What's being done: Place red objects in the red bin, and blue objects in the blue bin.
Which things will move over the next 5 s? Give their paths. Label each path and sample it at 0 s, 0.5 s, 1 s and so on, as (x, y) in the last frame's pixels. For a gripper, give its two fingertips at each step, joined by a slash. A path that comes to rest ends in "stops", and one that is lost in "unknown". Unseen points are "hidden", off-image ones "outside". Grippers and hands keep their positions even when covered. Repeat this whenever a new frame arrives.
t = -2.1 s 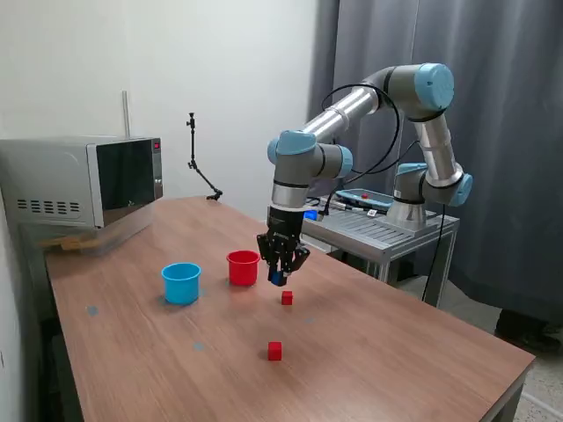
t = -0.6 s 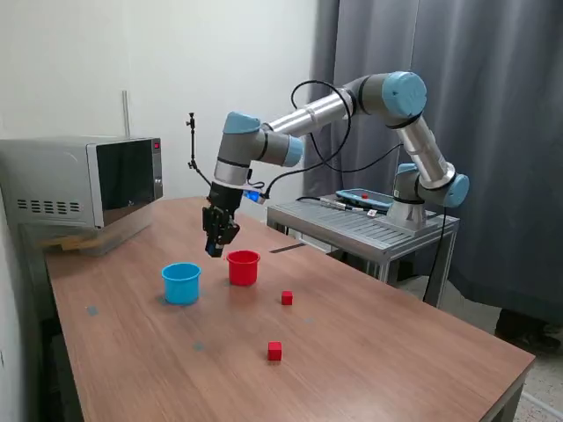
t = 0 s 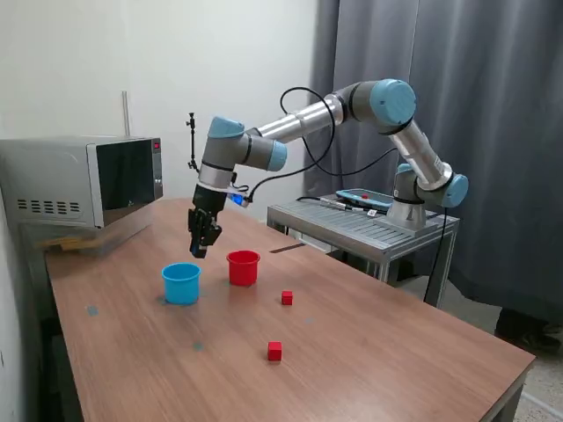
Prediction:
blue cube: (198, 251) (191, 257) (186, 260) (186, 261) hidden hidden hidden hidden hidden hidden hidden
black two-finger gripper: (194, 251)/(200, 257) (187, 257)/(193, 263) (182, 259)/(188, 266) (181, 255)/(189, 266) (183, 244)/(198, 260) (211, 243)/(232, 260) (265, 265)/(300, 281) (284, 283)/(325, 298) (281, 310)/(325, 322) (277, 320)/(323, 330) (277, 332)/(324, 335)

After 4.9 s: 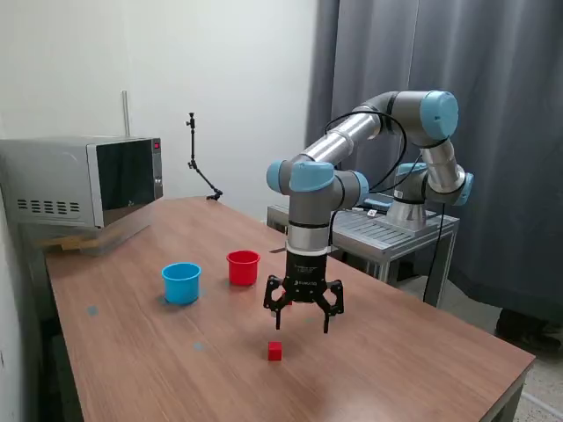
red cube: (274, 351) (274, 351) (274, 351) (274, 351) (274, 351) (274, 351) (274, 351) (274, 351) (279, 351) (281, 351) (277, 327)
black two-finger gripper: (278, 329)/(325, 332) (272, 344)/(319, 346) (265, 343)/(312, 346) (259, 342)/(305, 345) (256, 344)/(303, 346) (257, 348)/(304, 349) (258, 349)/(305, 350) (261, 351)/(303, 351) (269, 355)/(295, 355) (273, 355)/(290, 355) (268, 330)/(285, 332)

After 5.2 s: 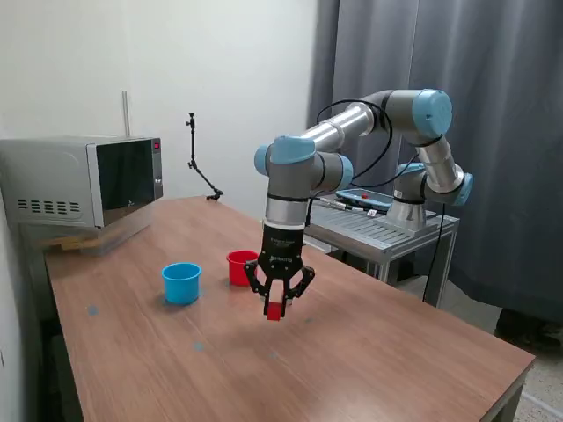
red cube: (274, 311) (262, 273) (256, 256) (253, 245) (252, 232) (248, 239) (247, 244) hidden hidden hidden hidden
black two-finger gripper: (266, 314)/(282, 316) (255, 274)/(269, 278) (249, 257)/(261, 262) (248, 245)/(258, 250) (247, 232)/(256, 236) (244, 239)/(252, 244) (243, 244)/(252, 248) (239, 241)/(254, 248) (240, 235)/(260, 246) (263, 244)/(287, 256) (300, 261)/(329, 274)

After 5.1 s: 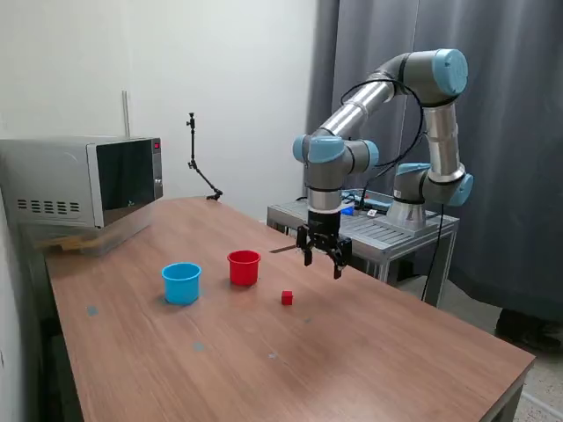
black two-finger gripper: (308, 265)/(337, 278) (307, 268)/(330, 284) (293, 276)/(312, 292) (285, 285)/(301, 302) (281, 286)/(297, 303) (278, 285)/(294, 302) (276, 284)/(291, 301) (276, 284)/(291, 301) (278, 284)/(293, 301) stops

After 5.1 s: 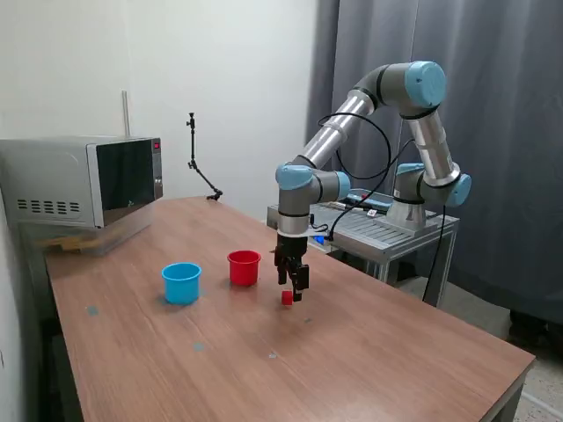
red cube: (287, 298) (287, 298) (287, 298) (286, 298) (286, 297) (280, 277) (269, 254) (260, 244) (256, 242) (253, 243) hidden
black two-finger gripper: (281, 284)/(297, 301) (283, 288)/(295, 301) (285, 291)/(294, 301) (286, 293)/(292, 300) (285, 293)/(291, 299) (280, 274)/(285, 279) (269, 251)/(273, 255) (260, 241)/(264, 246) (256, 239)/(259, 244) (253, 240)/(256, 245) (250, 236)/(255, 246)

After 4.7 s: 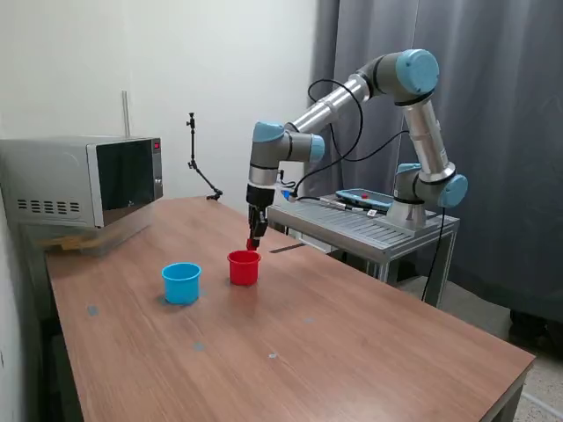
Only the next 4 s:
black two-finger gripper: (252, 241)/(255, 246) (249, 232)/(254, 246) (256, 221)/(264, 235) (288, 199)/(303, 213) (313, 162)/(334, 172) (324, 136)/(350, 146) (331, 130)/(360, 139) (336, 132)/(366, 140) (338, 133)/(369, 140)

